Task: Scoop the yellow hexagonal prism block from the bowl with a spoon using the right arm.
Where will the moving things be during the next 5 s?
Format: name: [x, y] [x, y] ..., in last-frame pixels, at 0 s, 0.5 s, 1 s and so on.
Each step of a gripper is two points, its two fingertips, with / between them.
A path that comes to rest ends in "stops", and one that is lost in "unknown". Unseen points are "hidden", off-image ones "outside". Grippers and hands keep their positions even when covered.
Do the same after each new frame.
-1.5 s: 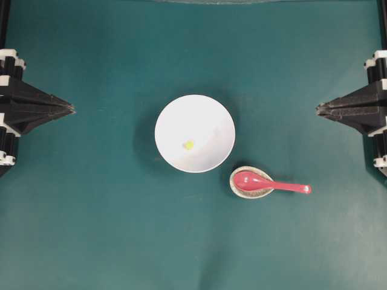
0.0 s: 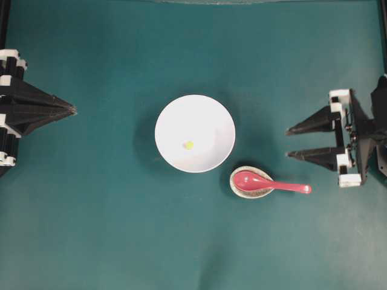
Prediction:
robot's right gripper: [294, 164]/[290, 127] [284, 188]/[281, 153] [283, 207]/[281, 172] [277, 205]/[277, 172] [278, 201]/[278, 168] [281, 198]/[281, 165] [286, 203]/[285, 170] [286, 201]/[286, 168] [286, 201]/[285, 169] [285, 198]/[285, 173] [285, 196]/[285, 176]

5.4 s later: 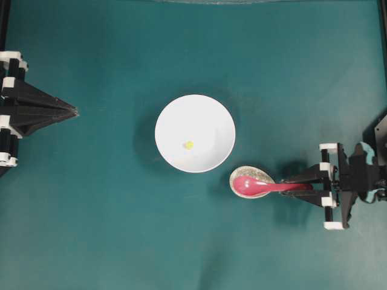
red soup spoon: [267, 187] [261, 172] [247, 149] [243, 132] [231, 134] [222, 128] [217, 136] [212, 142] [206, 143] [192, 143] [184, 139]
robot's right gripper: [287, 198]/[286, 177] [282, 185]/[282, 163] [273, 158]/[271, 136] [272, 139]/[269, 116] [260, 140]/[258, 118] [247, 134]/[247, 113] [242, 146]/[240, 125] [233, 143]/[231, 123] [226, 145]/[223, 125] [213, 145]/[210, 125] [204, 141]/[201, 120]

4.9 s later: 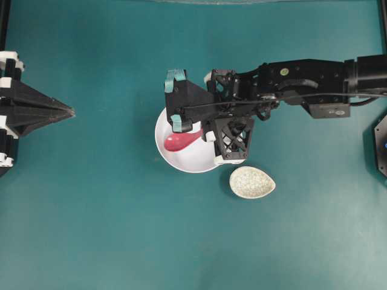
red soup spoon: [183, 140] [192, 134] [219, 131] [224, 129] [222, 129] [217, 131] [208, 132] [192, 132] [179, 130] [179, 129] [193, 120]
yellow hexagonal block: hidden hidden [186, 134] [186, 134] [186, 134] [186, 134] [183, 134] [174, 133] [164, 131] [163, 130] [176, 119]
robot's right gripper: [205, 142]/[202, 122] [216, 137]/[213, 115] [245, 135]/[243, 112] [252, 129]/[250, 107] [244, 132]/[242, 112] [238, 135]/[237, 115] [229, 136]/[228, 116] [210, 134]/[209, 114] [201, 135]/[200, 114] [200, 134]/[200, 113] [204, 129]/[206, 107]

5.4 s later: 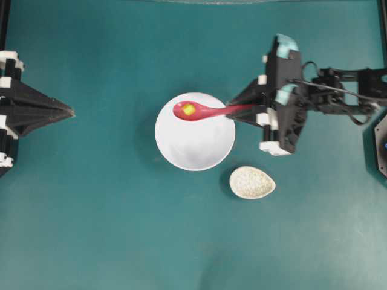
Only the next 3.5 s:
red soup spoon: [207, 111] [219, 111] [221, 113] [221, 113] [221, 113] [220, 112] [218, 113] [217, 114]
yellow hexagonal block: [189, 109] [200, 110] [200, 113] [200, 113] [199, 113] [198, 112] stops
robot's right gripper: [229, 122]/[231, 100] [242, 121]/[243, 99] [243, 125]/[243, 101] [243, 125]/[243, 101] [243, 125]/[243, 101] [241, 123]/[241, 100] [238, 124]/[238, 101] [238, 125]/[238, 101]

